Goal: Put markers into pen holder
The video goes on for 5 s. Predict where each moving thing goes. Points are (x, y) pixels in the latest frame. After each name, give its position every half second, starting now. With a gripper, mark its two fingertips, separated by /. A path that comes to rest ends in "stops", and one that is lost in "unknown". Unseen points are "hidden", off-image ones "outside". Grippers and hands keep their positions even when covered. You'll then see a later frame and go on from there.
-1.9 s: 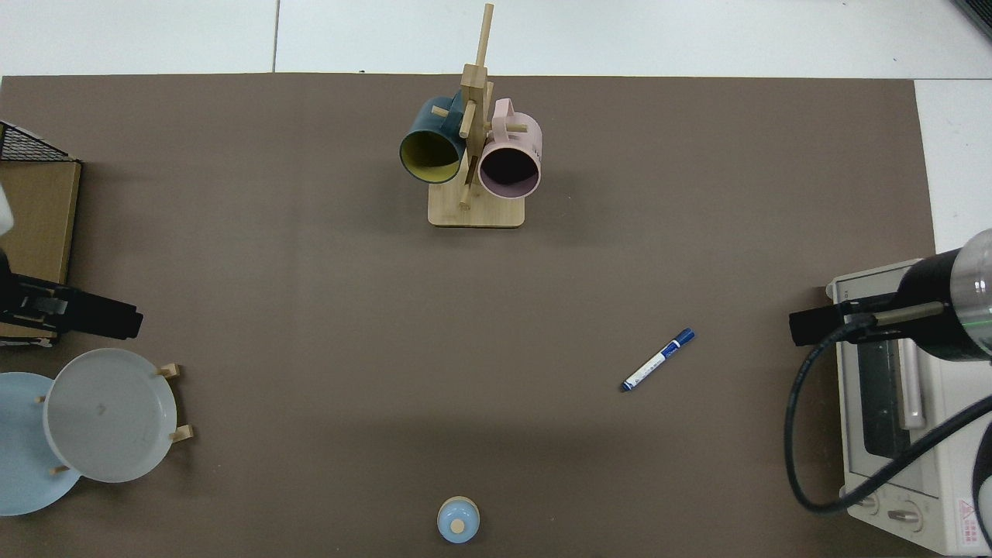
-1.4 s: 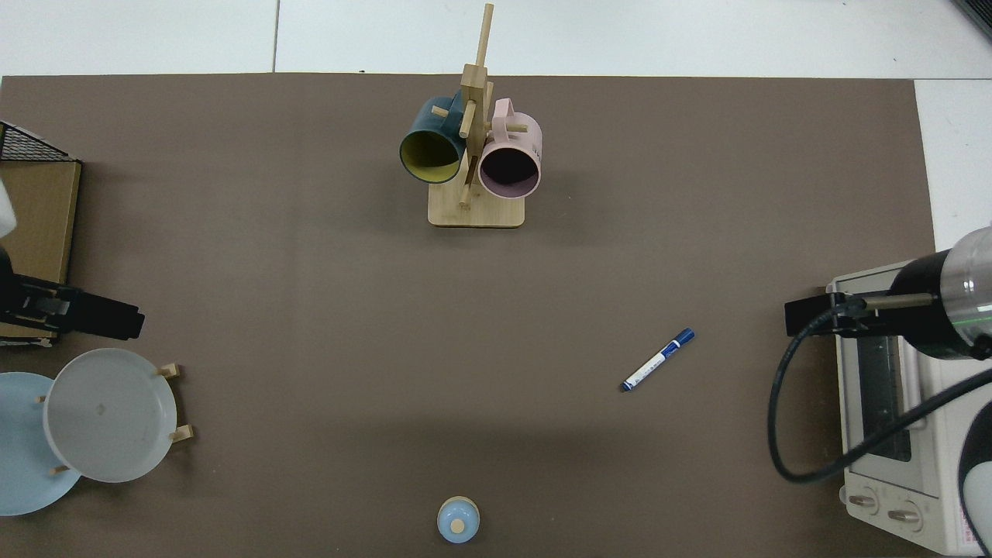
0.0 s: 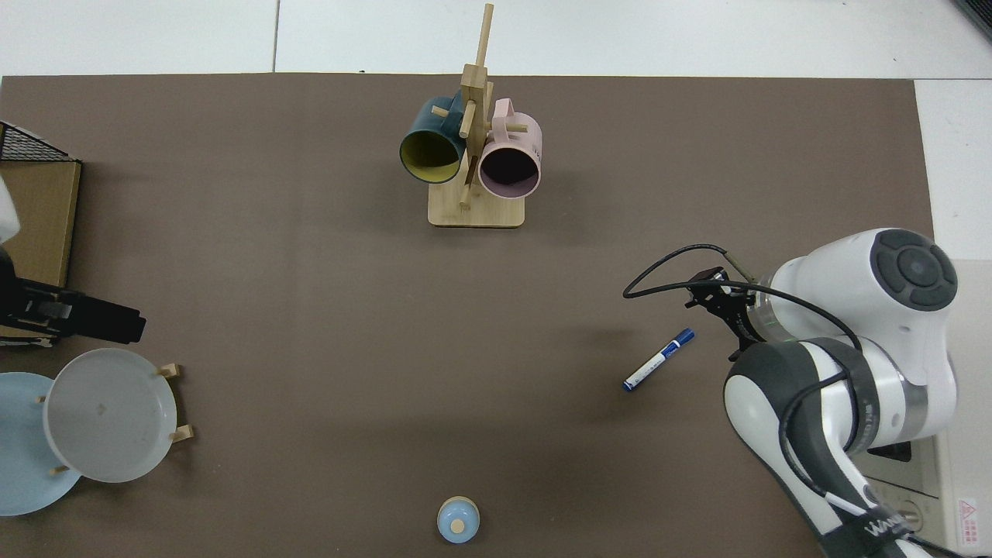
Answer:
blue and white marker: (657, 360) (657, 360) (657, 360) (657, 360) (656, 360) (653, 354) (639, 344) (595, 344) (548, 359) (512, 363) (483, 344)
robot's left gripper: (133, 329)/(40, 312) (134, 333)/(42, 316) (134, 338)/(42, 320) (143, 343)/(51, 325) (144, 344)/(52, 325) (144, 344)/(52, 326) (144, 345)/(52, 326) (147, 345)/(54, 326) (149, 344)/(56, 327) (203, 323)/(106, 342) (264, 304)/(184, 364)
robot's right gripper: (735, 353)/(694, 305) (720, 354)/(684, 307) (694, 368)/(661, 324) (682, 374)/(655, 339) (669, 358)/(664, 351) (661, 359)/(655, 351) (662, 335)/(656, 326) (606, 342)/(599, 333) (562, 357)/(556, 346) (519, 374)/(513, 362) (493, 338)/(489, 324)

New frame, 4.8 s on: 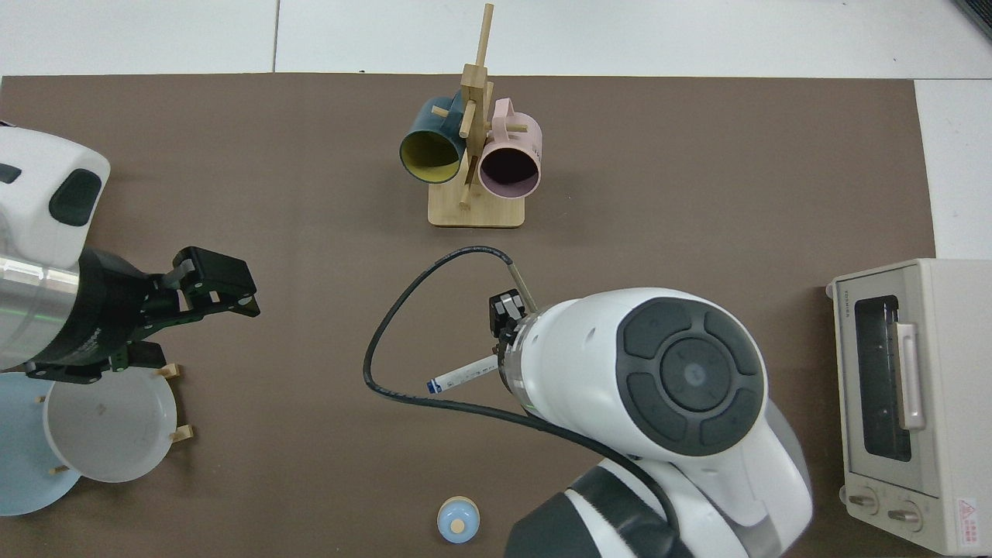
blue and white marker: (496, 363) (470, 324) (468, 321) (441, 327) (415, 318) (408, 313) (398, 315) (388, 325) (385, 331) hidden hidden
robot's left gripper: (252, 306)/(165, 356) (277, 307)/(198, 370) (284, 316)/(194, 343) (285, 338)/(204, 306) (302, 362)/(253, 291) (341, 378)/(308, 300) (365, 383)/(334, 304) (395, 382)/(366, 308) (397, 380)/(373, 317) (397, 383)/(375, 323) (397, 383)/(379, 330)
robot's right gripper: (509, 360)/(504, 347) (485, 327)/(482, 313) (484, 323)/(480, 309) (460, 329)/(457, 315) (436, 320)/(433, 305) (430, 315)/(427, 300) (422, 315)/(418, 301) (407, 328)/(403, 314) (408, 335)/(403, 321) stops

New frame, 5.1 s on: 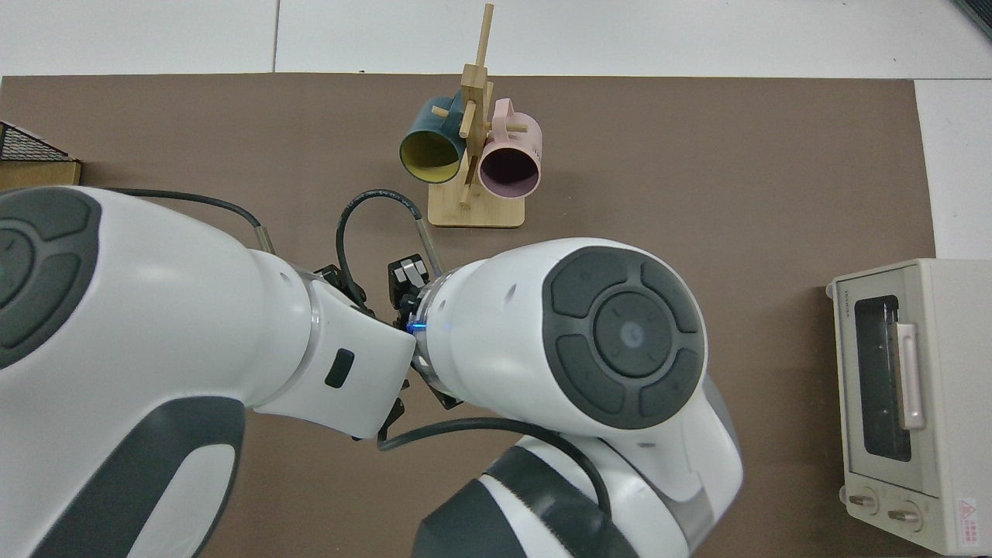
blue and white marker: hidden hidden hidden hidden hidden (383, 338) (350, 321) (281, 294) (131, 271) (0, 259) hidden
robot's left gripper: (397, 383)/(379, 331) (385, 360)/(380, 345) (386, 360)/(380, 345) (388, 362)/(382, 347) (386, 361)/(380, 346) (371, 354)/(365, 339) (337, 338)/(330, 324) (266, 313)/(257, 300) (97, 297)/(86, 284) outside outside
robot's right gripper: (414, 338)/(408, 324) (414, 348)/(408, 335) (415, 348)/(409, 334) (424, 360)/(403, 308) (439, 370)/(397, 293) (550, 348)/(491, 288) (695, 290)/(624, 256) (775, 264)/(698, 254) (786, 270)/(707, 269) (803, 290)/(720, 292) (822, 304)/(735, 307)

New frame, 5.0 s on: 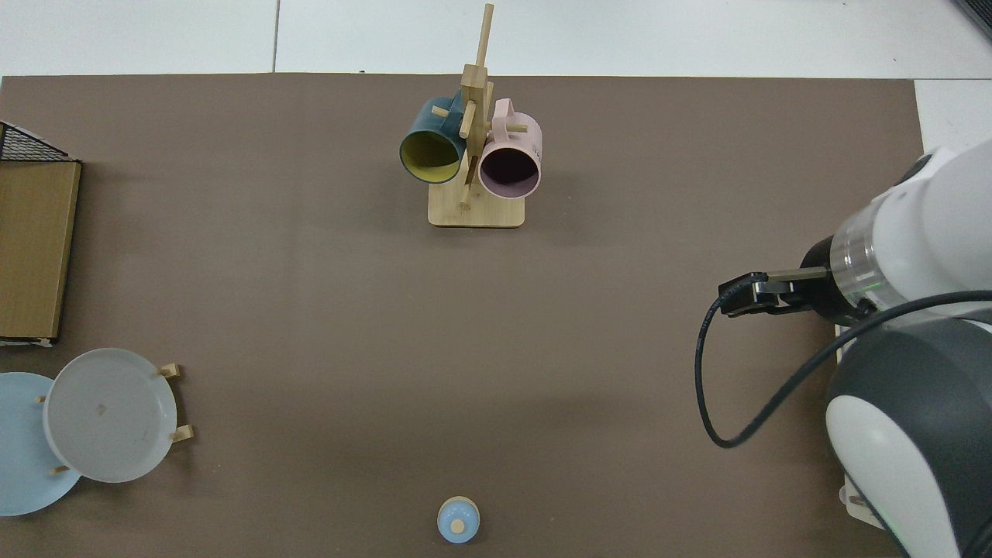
robot's right gripper: (822, 304)/(736, 307) (853, 296)/(767, 294) (852, 286)/(766, 283) stops

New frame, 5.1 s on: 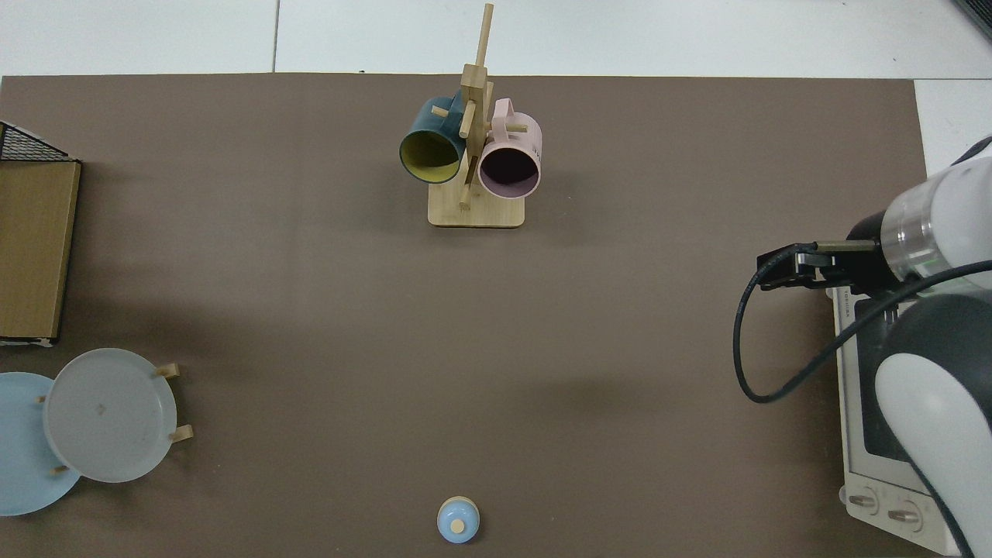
robot's left gripper: outside outside outside outside outside outside outside outside (40, 232)/(40, 231) (121, 292)/(119, 291) (143, 331)/(88, 309)

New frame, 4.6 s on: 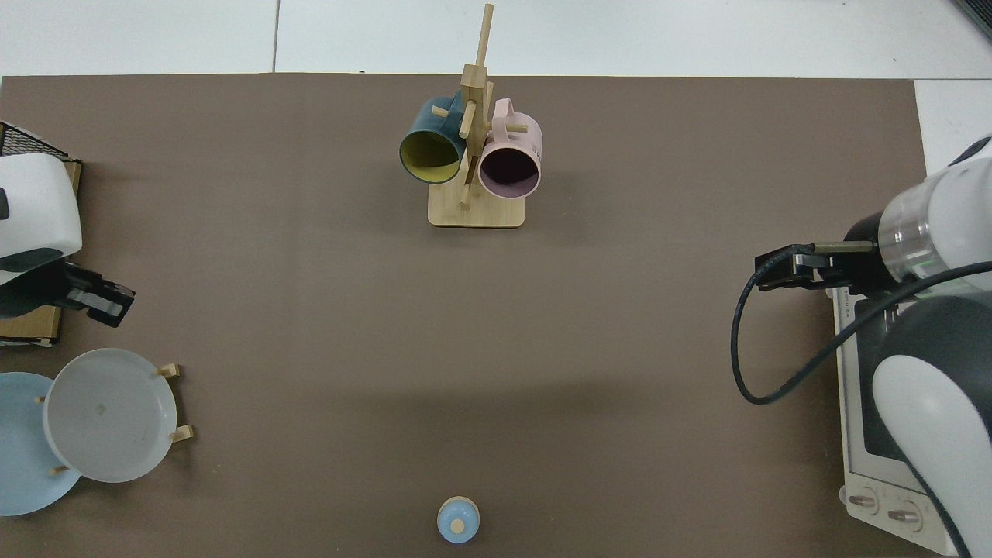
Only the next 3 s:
robot's left gripper: (123, 299)/(118, 297) (145, 333)/(82, 309) (140, 322)/(53, 296) (119, 298)/(29, 278) (130, 292)/(42, 278) (143, 293)/(54, 285) (140, 296)/(52, 287)

